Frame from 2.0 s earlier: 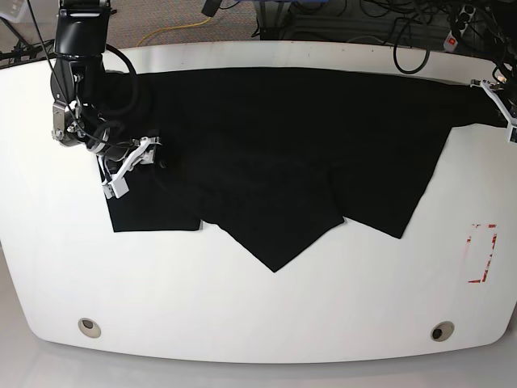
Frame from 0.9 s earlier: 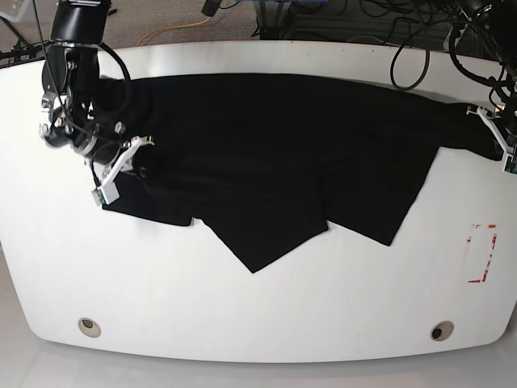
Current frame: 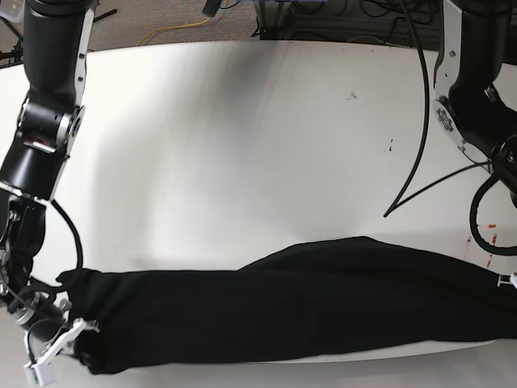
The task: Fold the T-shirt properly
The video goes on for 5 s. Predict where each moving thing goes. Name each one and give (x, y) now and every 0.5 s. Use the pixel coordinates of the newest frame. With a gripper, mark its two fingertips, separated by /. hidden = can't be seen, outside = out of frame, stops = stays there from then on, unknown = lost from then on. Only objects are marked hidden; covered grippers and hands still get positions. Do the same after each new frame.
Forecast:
black T-shirt: (291, 304) (311, 344) (283, 267) (296, 173) (293, 158) (290, 142) (288, 130) (287, 130) (287, 130) (285, 134) (270, 155)
robot's left gripper: outside outside outside outside (515, 144)/(514, 143) (515, 129)/(515, 129) (515, 130)/(515, 130) (515, 130)/(515, 130) (515, 130)/(515, 130) (515, 136)/(515, 136) (509, 189)/(508, 189)
robot's right gripper: (96, 364)/(94, 364) outside (106, 281)/(104, 281) (142, 184)/(140, 184) (159, 133)/(157, 133) (160, 122)/(139, 123) (127, 164)/(106, 161) (141, 167)/(120, 166) (161, 160)/(140, 160) (145, 173)/(145, 173) (121, 235)/(120, 235)

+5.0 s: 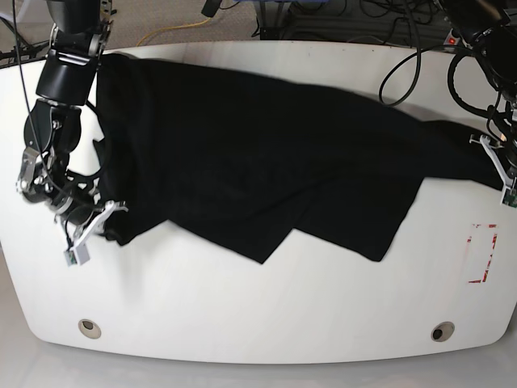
black T-shirt: (270, 155) (265, 258) (276, 309) (287, 233) (276, 194) (272, 177) (273, 174) stops
robot's left gripper: (509, 189)/(508, 189) outside outside outside (514, 156)/(513, 155) (510, 128)/(494, 122) (495, 166)/(470, 159) (440, 222)/(417, 215) (385, 227)/(363, 219) (352, 240)/(328, 234) (335, 234)/(327, 231)
robot's right gripper: (121, 235)/(120, 235) (89, 337)/(88, 337) (76, 384)/(75, 384) (79, 282)/(78, 282) (101, 188)/(101, 188) (100, 164)/(100, 164) (107, 159)/(107, 159) (114, 170)/(113, 170) stops

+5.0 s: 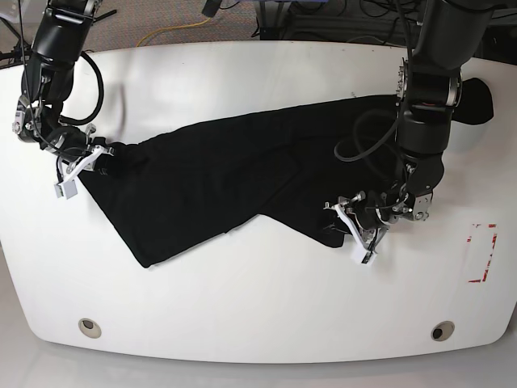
black T-shirt: (274, 172) (293, 195) (313, 219) (315, 264) (289, 321) (284, 332) (303, 326) (313, 323) (288, 307) (268, 258) (270, 218)
robot's left gripper: (335, 234)/(327, 231) (356, 224)/(356, 224) (406, 262)/(406, 262) (475, 348)/(474, 348) outside outside outside outside (515, 356)/(514, 355) (473, 260)/(472, 260) (462, 174)/(461, 174)
robot's right gripper: (116, 173)/(116, 173) (112, 190)/(111, 189) (97, 252)/(97, 252) (95, 353)/(94, 353) outside outside outside outside outside (71, 287)/(70, 287) (86, 187)/(85, 187)

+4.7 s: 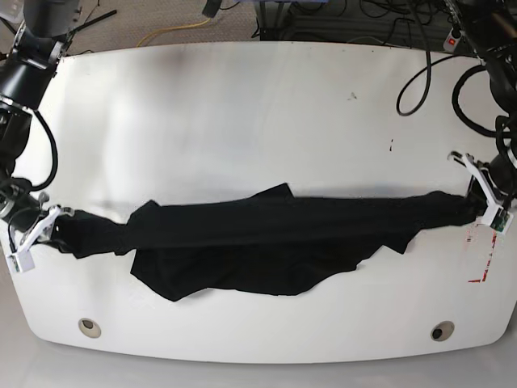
black T-shirt: (260, 238) (277, 205) (293, 171) (303, 149) (303, 146) (304, 143) (304, 142) (304, 142) (304, 141) (303, 140) (300, 148)
robot's left gripper: (464, 218)/(464, 218) (470, 141)/(470, 141) (485, 94)/(484, 94) (489, 94)/(488, 94) (489, 99)/(488, 98) (502, 98)/(483, 91) outside/(494, 87) (495, 70)/(470, 69) (481, 84)/(457, 82) (466, 81)/(463, 80) (471, 101)/(469, 101)
robot's right gripper: (74, 248)/(74, 248) (94, 157)/(94, 157) (114, 111)/(114, 111) (106, 111)/(89, 106) (139, 108)/(119, 102) (178, 118)/(158, 116) (170, 113)/(169, 113) (170, 113)/(170, 112) (171, 112)/(170, 112) (169, 111)/(169, 111) (165, 110)/(164, 111)

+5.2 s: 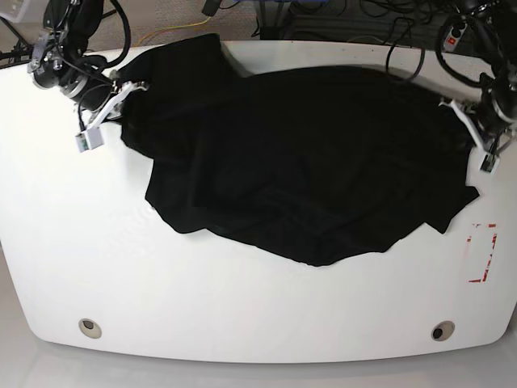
black T-shirt: (298, 154) (262, 200) (290, 264) (289, 321) (233, 294) (202, 269) (205, 265) stops
robot's left gripper: (456, 150)/(454, 149) (443, 240)/(441, 239) (463, 339)/(461, 338) outside outside (482, 299)/(481, 298) (428, 225)/(411, 214) (341, 244)/(305, 229) (326, 243)/(291, 236) (317, 245)/(285, 238) (296, 241)/(286, 239)
robot's right gripper: (138, 131)/(138, 131) (93, 213)/(92, 213) (84, 307)/(84, 307) outside outside (50, 276)/(49, 276) (83, 211)/(82, 211) (93, 198)/(93, 198) (98, 196)/(97, 195) (99, 191)/(98, 191) (103, 191)/(102, 191)

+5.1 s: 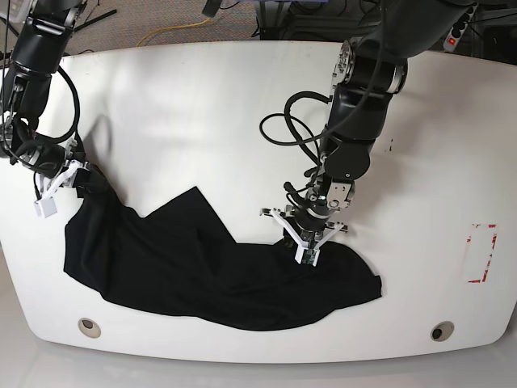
black T-shirt: (201, 264) (248, 240) (296, 217) (307, 206) (307, 205) (307, 205) (307, 205) (310, 203) (316, 199) (325, 190) (275, 213)
robot's left gripper: (292, 239)/(289, 239) (345, 205)/(343, 204) (427, 157)/(424, 155) (497, 138)/(470, 131) (512, 143)/(486, 140) (470, 148)/(445, 153) (460, 164)/(443, 176) (437, 172)/(433, 174) (468, 171)/(466, 171) (479, 177)/(477, 177) (428, 267)/(426, 265)
robot's right gripper: (103, 191)/(102, 191) (103, 190)/(103, 190) (112, 190)/(112, 190) (117, 187)/(116, 187) (117, 188)/(117, 188) (117, 187)/(117, 187) (117, 187)/(117, 187) (117, 187)/(117, 187) (118, 178)/(118, 178) (123, 188)/(123, 188) (103, 258)/(102, 258)

